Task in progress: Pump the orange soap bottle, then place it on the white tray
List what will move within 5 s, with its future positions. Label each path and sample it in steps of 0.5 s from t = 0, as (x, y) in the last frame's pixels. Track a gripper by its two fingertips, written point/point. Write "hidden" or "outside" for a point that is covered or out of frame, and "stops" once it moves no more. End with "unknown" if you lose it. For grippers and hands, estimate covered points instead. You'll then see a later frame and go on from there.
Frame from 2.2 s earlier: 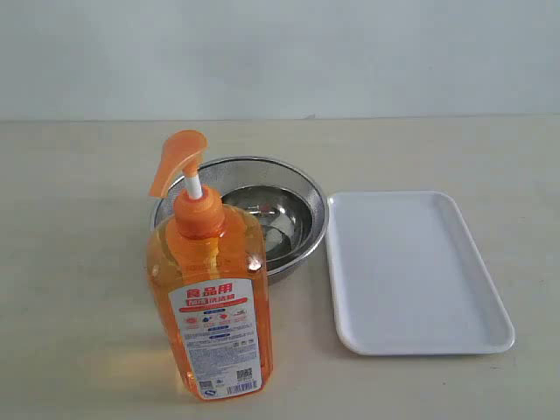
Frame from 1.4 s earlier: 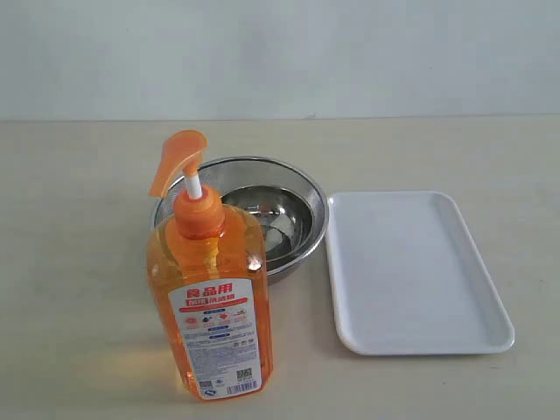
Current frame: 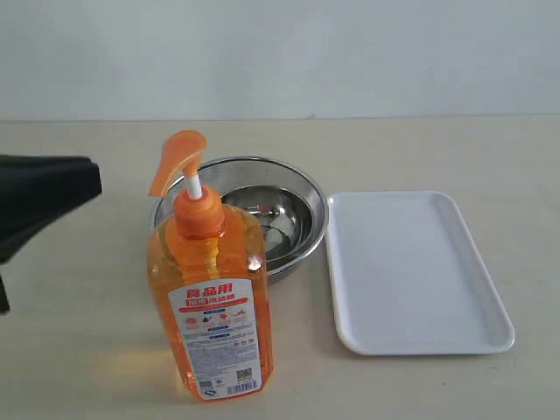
robot's left gripper: (98, 164)/(101, 167) (113, 249)/(116, 254) (110, 247)/(113, 252) (111, 243)/(113, 247) outside (49, 248)/(53, 252) (52, 256)/(83, 287) (77, 263)/(131, 325) (93, 254)/(145, 335) (78, 232)/(147, 326) (135, 224)/(194, 313)

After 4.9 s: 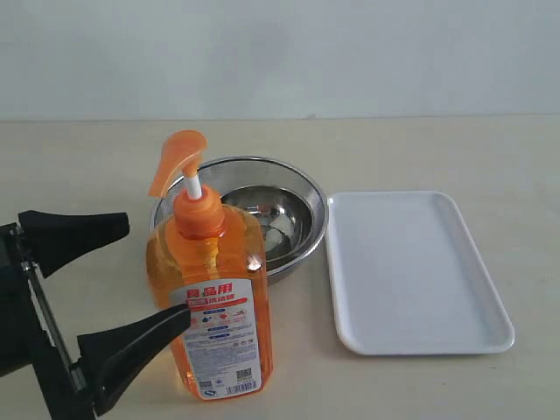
orange soap pump bottle: (210, 285) (210, 285) (210, 285) (210, 285) (210, 285) (210, 285) (213, 288) (200, 285) (139, 264) (47, 235) (54, 191)
robot's left gripper: (129, 223)/(189, 310) (153, 228)/(207, 318) (181, 226)/(229, 315) (201, 234)/(244, 322) (209, 226)/(250, 313) (214, 230)/(253, 320) (214, 232)/(252, 314) (215, 237)/(245, 295) (125, 228)/(173, 268) (6, 189)/(74, 207) (1, 141)/(70, 146)

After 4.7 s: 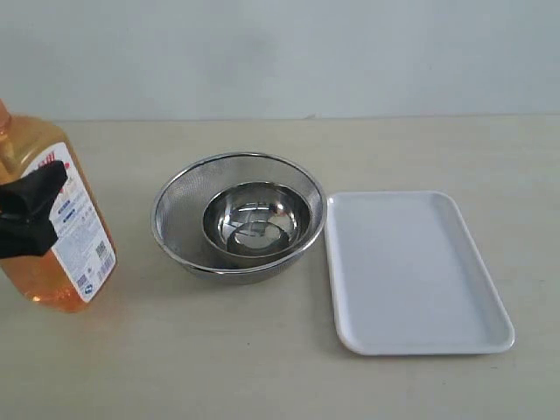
orange soap pump bottle: (44, 199) (61, 185) (70, 190) (72, 192) (74, 192) (76, 192) (78, 192) (82, 190) stops
robot's left gripper: outside/(61, 168) (19, 141)/(85, 144) (38, 157)/(100, 159) (38, 158)/(100, 159) (42, 158)/(102, 159) (42, 158)/(102, 159) (46, 157)/(106, 159) (51, 154)/(111, 157) stops
robot's right gripper: outside outside outside outside outside outside (369, 51)/(369, 51) (219, 167)/(219, 167) (218, 183)/(218, 183) (282, 89)/(282, 89) (314, 83)/(314, 83)

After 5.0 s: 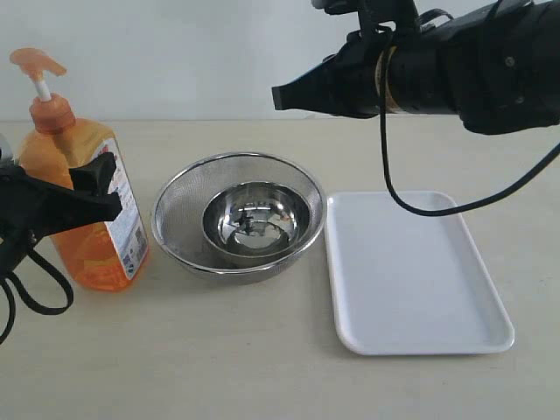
small steel bowl: (256, 222) (256, 222) (256, 222) (256, 222) (256, 222) (256, 222) (256, 222) (256, 222) (256, 222) (256, 222) (245, 222)
robot's right gripper: (314, 83)/(314, 83) (305, 88)/(305, 88) (309, 105)/(309, 105) (321, 159)/(321, 159) (296, 141)/(296, 141) (256, 184)/(256, 184) (236, 212)/(236, 212) (225, 223)/(225, 223) (210, 225)/(210, 225) (213, 226)/(213, 226) (180, 212)/(180, 212)

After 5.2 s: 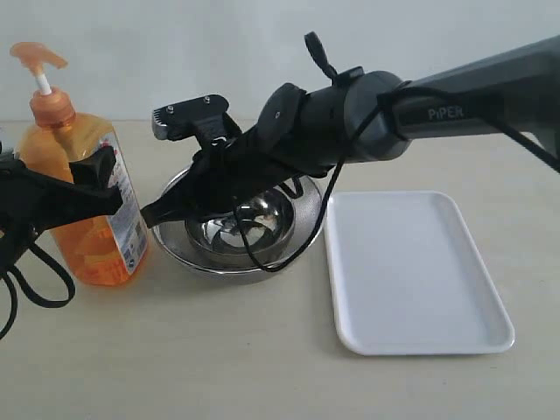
orange soap pump bottle: (82, 186) (82, 186) (82, 186) (82, 186) (82, 186) (82, 186) (82, 186) (83, 187) (83, 189) (87, 189) (100, 185)
small steel bowl: (240, 222) (242, 222) (231, 221) (228, 220) (224, 220) (210, 218) stops
robot's left gripper: (51, 148)/(110, 151) (51, 148)/(110, 151) (51, 148)/(110, 151) (51, 148)/(110, 151) (51, 148)/(110, 151) (51, 148)/(110, 151) (51, 148)/(110, 151) (52, 151)/(111, 154) (52, 151)/(111, 154) (63, 142)/(122, 156) (85, 137)/(139, 170)
robot's right gripper: (177, 213)/(177, 213) (201, 219)/(201, 219) (181, 217)/(181, 217) (169, 205)/(169, 205) (183, 216)/(183, 216) (161, 211)/(161, 211) (182, 176)/(182, 176) (231, 139)/(231, 139) (240, 147)/(240, 147) (240, 147)/(240, 147) (244, 109)/(244, 109)

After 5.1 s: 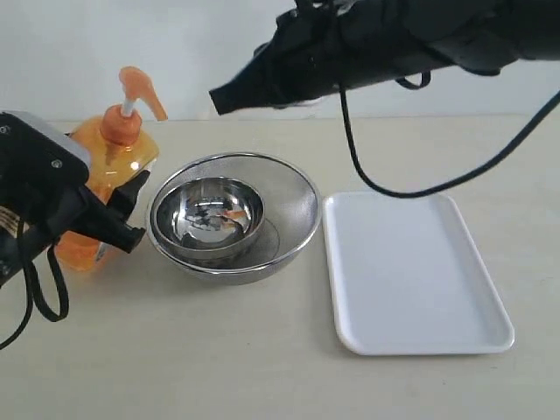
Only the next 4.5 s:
robot's left gripper: (90, 138)/(142, 174) (98, 138)/(148, 177) (99, 137)/(148, 177) (99, 137)/(148, 177) (99, 137)/(148, 177) (99, 138)/(148, 177) (101, 140)/(148, 183) (102, 141)/(147, 185) (100, 142)/(146, 185) (94, 144)/(140, 186)
robot's right gripper: (239, 82)/(239, 82) (174, 64)/(174, 64) (125, 130)/(125, 130) (151, 135)/(151, 135) (162, 125)/(162, 125) (130, 47)/(130, 47) outside (163, 77)/(163, 77) (155, 101)/(155, 101) (154, 117)/(154, 117)

